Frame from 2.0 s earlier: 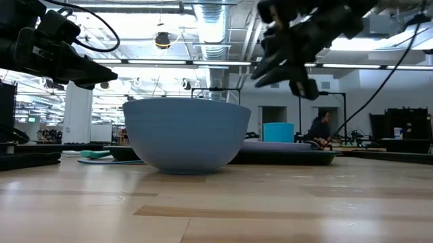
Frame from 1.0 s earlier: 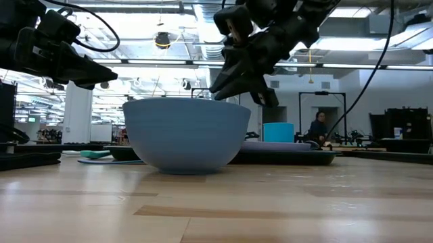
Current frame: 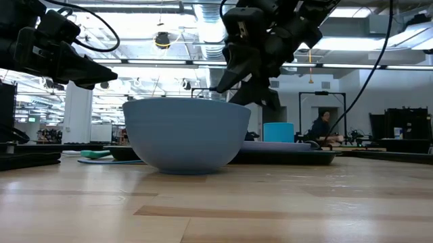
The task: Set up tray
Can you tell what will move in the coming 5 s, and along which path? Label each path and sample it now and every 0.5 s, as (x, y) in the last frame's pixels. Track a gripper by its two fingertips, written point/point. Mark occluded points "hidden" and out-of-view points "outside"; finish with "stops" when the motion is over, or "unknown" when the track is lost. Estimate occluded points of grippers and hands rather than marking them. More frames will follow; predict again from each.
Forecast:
light blue bowl: (187, 134) (187, 134) (187, 134) (194, 134) (201, 134) (208, 128) (214, 117) (224, 112) (243, 124) (255, 128) (254, 128)
robot's right gripper: (221, 93)/(228, 108) (227, 99)/(234, 114) (228, 99)/(235, 113) (233, 117)/(239, 127) (234, 133)/(241, 142) (223, 114)/(223, 115) (223, 99)/(223, 99) (241, 115)/(241, 115) (257, 121)/(257, 121) (263, 119)/(263, 119) (270, 127)/(270, 127)

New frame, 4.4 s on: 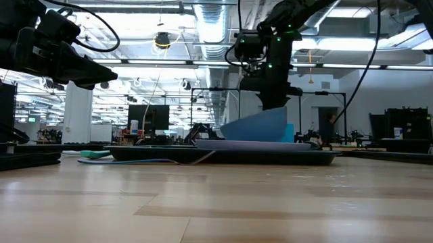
light blue bowl: (256, 128) (254, 128) (252, 128) (250, 129) (245, 133) stops
robot's left gripper: (117, 76)/(112, 74) (117, 76)/(112, 74) (117, 76)/(112, 74) (117, 76)/(112, 74) (117, 76)/(112, 74) (117, 76)/(112, 74) (117, 76)/(112, 74) (117, 76)/(112, 74) (121, 79)/(121, 79) (122, 76)/(121, 69) (120, 71)/(118, 62)
robot's right gripper: (269, 123)/(269, 123) (262, 118)/(262, 118) (264, 116)/(264, 116) (265, 132)/(266, 132) (261, 131)/(269, 133) (264, 87)/(274, 93) (305, 59)/(306, 62) (320, 77)/(320, 82) (300, 108)/(305, 110) (292, 97)/(293, 98) (291, 96)/(291, 96)

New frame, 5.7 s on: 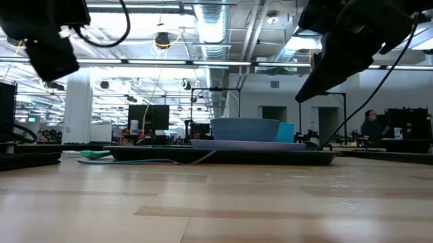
folded black cloth napkin: (20, 161) (20, 161) (20, 161) (20, 161) (20, 161) (18, 161) (16, 161) (21, 161) (24, 161) (24, 161) (48, 138)
robot's left gripper: (74, 65)/(66, 50) outside outside outside outside outside outside outside outside outside outside
robot's right gripper: (301, 98)/(298, 101) (304, 98)/(300, 102) (295, 84)/(292, 90) (295, 83)/(292, 89) (295, 83)/(292, 89) stops

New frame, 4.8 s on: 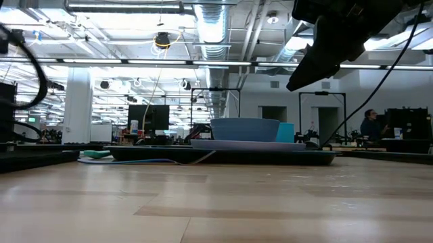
folded black cloth napkin: (23, 161) (85, 102) (139, 58) (166, 73) (175, 88) (168, 111) (162, 136) (164, 138) (160, 138) (160, 146) (160, 148)
robot's left gripper: outside outside outside (150, 30)/(150, 30) (164, 64)/(164, 64) (168, 93)/(168, 93) (154, 135)/(154, 135) (159, 138)/(159, 138) (154, 138)/(153, 138) (152, 138)/(149, 138) (157, 132)/(153, 136)

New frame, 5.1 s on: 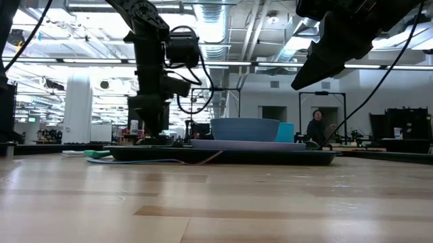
robot's left gripper: (160, 132)/(157, 136) (134, 135)/(132, 138) (138, 99)/(139, 100) (134, 58)/(135, 51) (143, 75)/(138, 65) (140, 137)/(135, 136) (157, 139)/(154, 138) (169, 126)/(167, 125) (174, 128)/(172, 127) (174, 148)/(172, 150) (173, 149)/(170, 152)
robot's right gripper: (298, 83)/(294, 88) (298, 83)/(294, 88) (297, 83)/(294, 88) (292, 76)/(289, 82) (290, 76)/(287, 82) (292, 79)/(289, 85) (293, 80)/(290, 85) (293, 80)/(290, 85) (293, 80)/(290, 85) (295, 83)/(292, 88) (296, 83)/(292, 88)

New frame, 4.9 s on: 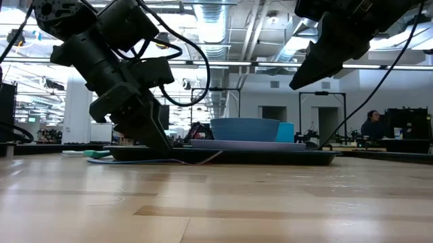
metal fork: (156, 160) (156, 160) (156, 160) (158, 156) (163, 150) (167, 144) (152, 107) (146, 81) (153, 98) (156, 125) (156, 143)
robot's left gripper: (173, 149)/(170, 152) (174, 149)/(171, 152) (173, 164)/(170, 168) (169, 169)/(168, 169) (176, 163)/(176, 163) (189, 147)/(189, 147) (173, 110)/(173, 110) (165, 86)/(165, 86) (165, 97)/(165, 97) (163, 131)/(163, 131) (159, 134)/(159, 134)

